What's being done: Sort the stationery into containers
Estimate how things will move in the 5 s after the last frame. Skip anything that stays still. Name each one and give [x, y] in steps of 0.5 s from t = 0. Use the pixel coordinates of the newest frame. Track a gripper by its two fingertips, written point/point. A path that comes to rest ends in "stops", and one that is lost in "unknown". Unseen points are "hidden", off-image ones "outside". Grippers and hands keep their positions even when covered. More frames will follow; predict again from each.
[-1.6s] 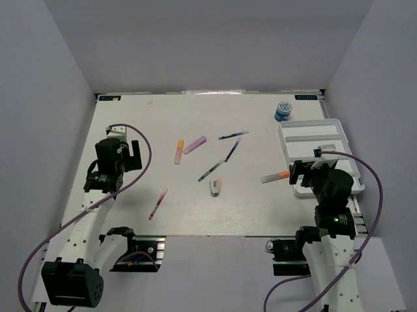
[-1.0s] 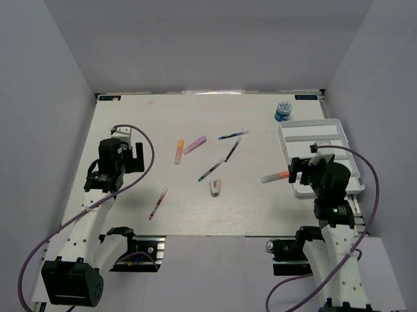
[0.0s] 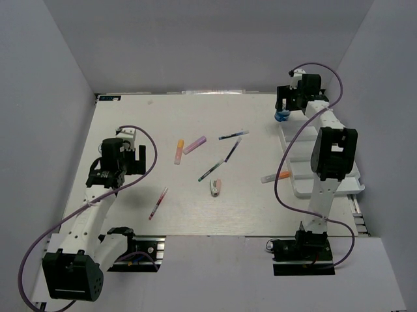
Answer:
blue jar with patterned lid: [283, 111] [283, 111] [283, 111] [285, 109] [297, 97] [322, 117] [325, 124] stops
robot's right gripper: [277, 107]/[293, 105] [276, 106]/[293, 104] [277, 109]/[290, 107] [277, 108]/[290, 107] [291, 86]/[306, 84] [316, 114]/[332, 116] [323, 115]/[338, 121] [326, 119]/[339, 127] [326, 117]/[338, 125] [326, 114]/[338, 122] [323, 118]/[336, 126]

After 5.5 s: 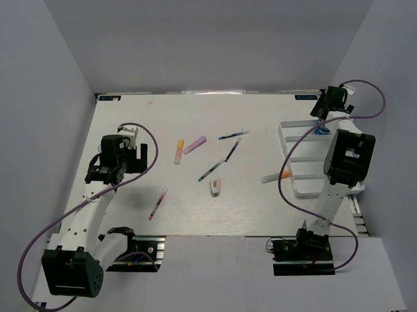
blue jar with patterned lid: [108, 152] hidden [108, 152] [108, 152] [110, 152] [111, 151] [133, 147] [204, 153] [233, 171] [237, 174] [238, 175]
robot's left gripper: [123, 161]/[145, 163] [105, 145]/[129, 144] [87, 157]/[109, 153] [93, 155]/[114, 153] [101, 154]/[116, 152] [101, 151]/[118, 149] [117, 139]/[131, 142] [204, 147]/[211, 160] [232, 163]/[239, 176] [232, 161]/[242, 176] [172, 117]/[190, 120]
robot's right gripper: [320, 115]/[337, 123] [290, 103]/[308, 102] [271, 134]/[286, 127] [267, 137]/[282, 130] [265, 140]/[280, 132] [264, 141]/[279, 134] [265, 141]/[280, 135] [280, 139]/[297, 136] [289, 144]/[306, 143] [285, 146]/[303, 143] [265, 160]/[278, 150]

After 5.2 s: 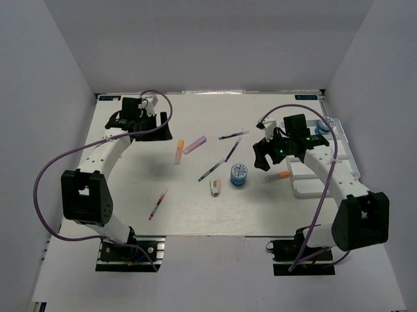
blue jar with patterned lid: [238, 175] [238, 175] [238, 175] [238, 175] [242, 163] [269, 126] [297, 117] [298, 122] [297, 125] stops
robot's left gripper: [153, 138]/[172, 137] [139, 144]/[158, 141] [139, 144]/[158, 142] [140, 145]/[159, 142] [142, 146]/[160, 143] [142, 145]/[160, 143] [143, 145]/[161, 143] [144, 146]/[161, 144] stops
robot's right gripper: [255, 165]/[267, 154] [237, 174]/[249, 162] [233, 177]/[244, 165] [234, 175]/[243, 165] [235, 169]/[244, 159] [265, 122]/[278, 116] [294, 117]/[308, 115] [294, 118]/[307, 116] [293, 121]/[307, 119] [292, 126]/[306, 124] [291, 120]/[308, 118]

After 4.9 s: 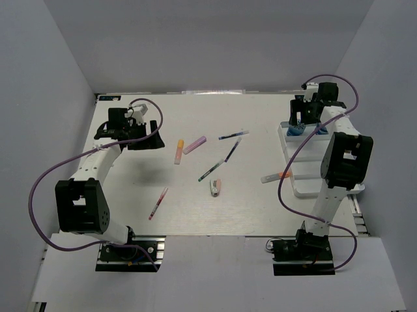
pink highlighter with orange cap: [179, 151] [179, 151] [179, 151] [179, 151] [181, 151] [184, 149] [198, 164] [199, 172] [199, 173] stops
robot's left gripper: [146, 146]/[163, 145] [150, 144]/[165, 147] [164, 157]/[177, 161] [170, 155]/[183, 159] [175, 154]/[179, 155] [179, 155]/[183, 156] [195, 169]/[197, 170] [194, 176]/[196, 177] [194, 179]/[195, 180] stops
robot's right gripper: [291, 123]/[307, 121] [292, 110]/[310, 105] [276, 149]/[291, 140] [272, 159]/[285, 147] [270, 164]/[281, 149] [255, 161]/[261, 145] [222, 168]/[221, 152] [210, 182]/[206, 171] [205, 177]/[202, 167] [202, 178]/[199, 170] [200, 176]/[198, 173]

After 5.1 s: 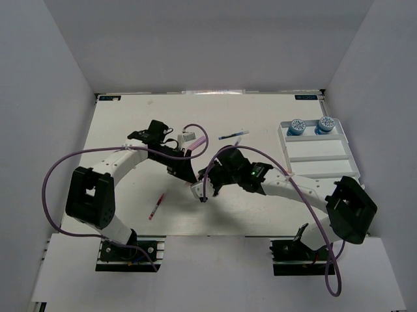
pink highlighter with orange cap: [200, 176] [206, 178] hidden hidden hidden hidden hidden [308, 161] [308, 161] [308, 161] hidden
purple highlighter: [195, 145] [195, 145] [195, 145] [195, 145] [195, 145] [195, 145] [195, 145] [195, 145] [195, 144] [198, 143] [212, 149]
robot's left gripper: [193, 180]/[197, 182] [186, 161]/[196, 167] [187, 161]/[197, 164] [188, 158]/[197, 162] [189, 158]/[198, 163] [188, 157]/[198, 162] [186, 155]/[198, 159] [179, 142]/[191, 147] [184, 148]/[192, 153] [188, 149]/[192, 151] [206, 155]/[208, 156]
robot's right gripper: [200, 176]/[198, 173] [225, 179]/[224, 176] [263, 156]/[263, 152] [294, 157]/[294, 153] [311, 162]/[311, 158] [314, 165]/[314, 162] [318, 168]/[317, 155] [315, 131]/[318, 118] [287, 137]/[291, 124] [277, 141]/[282, 123] [244, 155]/[242, 141]

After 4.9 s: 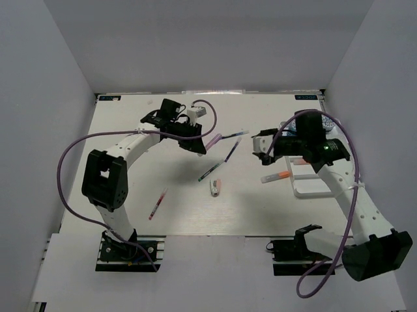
purple highlighter: [210, 145] [214, 157] hidden hidden hidden hidden [312, 165] stops
robot's left gripper: [203, 151]/[206, 153] [207, 164]/[209, 165] [208, 165]/[210, 166] [205, 163]/[212, 164] [204, 155]/[209, 155] [203, 155]/[210, 156] [200, 153]/[209, 156] [198, 148]/[209, 155] [198, 149]/[209, 156] [198, 149]/[209, 156] [197, 153]/[207, 158]
robot's right gripper: [252, 152]/[251, 137] [226, 162]/[221, 152] [217, 163]/[213, 157] [222, 158]/[221, 155] [292, 148]/[291, 145] [318, 157]/[317, 154] [318, 166]/[317, 163] [316, 164]/[314, 156] [271, 167]/[268, 159] [269, 178]/[266, 171] [269, 179]/[266, 171]

